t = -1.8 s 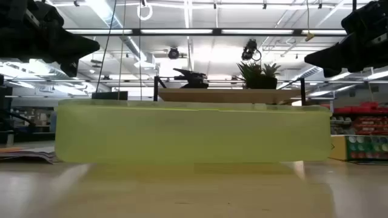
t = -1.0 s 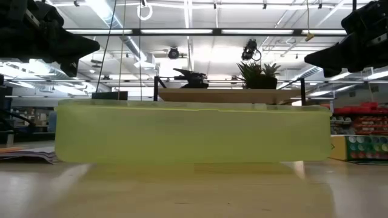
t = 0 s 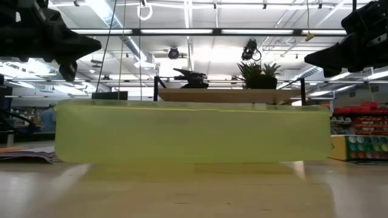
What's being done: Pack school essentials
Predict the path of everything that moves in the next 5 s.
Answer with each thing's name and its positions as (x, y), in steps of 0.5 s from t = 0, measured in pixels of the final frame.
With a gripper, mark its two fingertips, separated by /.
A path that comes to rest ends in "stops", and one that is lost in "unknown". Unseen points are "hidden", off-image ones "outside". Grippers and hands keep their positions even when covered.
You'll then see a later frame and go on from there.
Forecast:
robot's left gripper: (102, 49)/(101, 46) (99, 30)/(99, 28) (71, 44)/(71, 41) outside outside outside outside outside/(23, 101) outside/(5, 92) outside/(21, 105) outside/(18, 132)

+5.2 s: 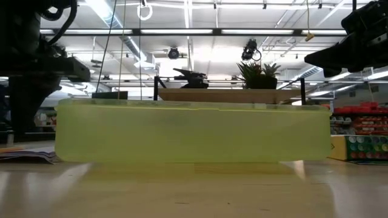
robot's left gripper: outside/(21, 135) outside/(21, 158) outside/(18, 158) (13, 157)/(16, 157) (15, 150)/(17, 150) (26, 129)/(27, 129) outside/(15, 130) outside/(5, 137) outside/(3, 150) outside outside

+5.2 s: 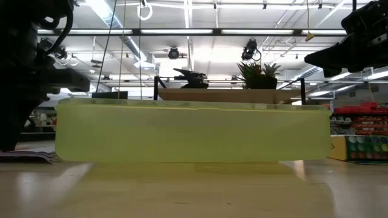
robot's left gripper: (1, 151)/(4, 151) (3, 148)/(3, 148) outside/(19, 139) outside/(9, 114) (19, 117)/(33, 113) outside (16, 120)/(19, 119) (9, 130)/(19, 127) outside/(17, 148) outside/(9, 161) (2, 165)/(4, 165)

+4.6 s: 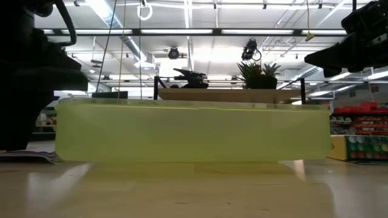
orange pencil: hidden hidden hidden (17, 150) (17, 150) (17, 150) (17, 150) (17, 150) (24, 147) (29, 143) (39, 127)
robot's left gripper: outside/(9, 164) (7, 164)/(8, 164) (14, 150)/(15, 150) (16, 138)/(16, 138) outside outside outside outside outside outside outside

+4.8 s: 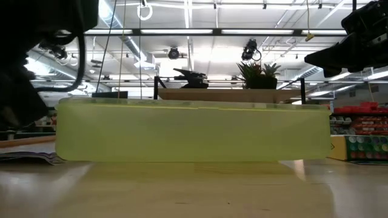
orange pencil: (32, 140) (50, 108) (68, 75) (150, 67) (171, 75) (173, 85) (179, 85) (181, 96) hidden hidden hidden
translucent yellow pencil box: (193, 132) (193, 132) (193, 132) (193, 132) (192, 131) (189, 130) (189, 130) (184, 130) stops
robot's left gripper: outside outside outside (128, 70)/(131, 68) (128, 99)/(130, 97) (83, 115)/(81, 114) (77, 123)/(75, 123) (70, 138)/(65, 137) (98, 134)/(84, 131) (140, 118)/(134, 116) (156, 103)/(151, 103)

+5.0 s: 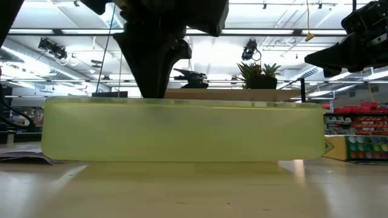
robot's left gripper: (156, 103)/(151, 103) (133, 104)/(129, 103) (95, 97)/(92, 97) (71, 87)/(68, 84) (23, 82)/(4, 75) (25, 82)/(21, 77) (39, 62)/(44, 55) outside outside outside outside

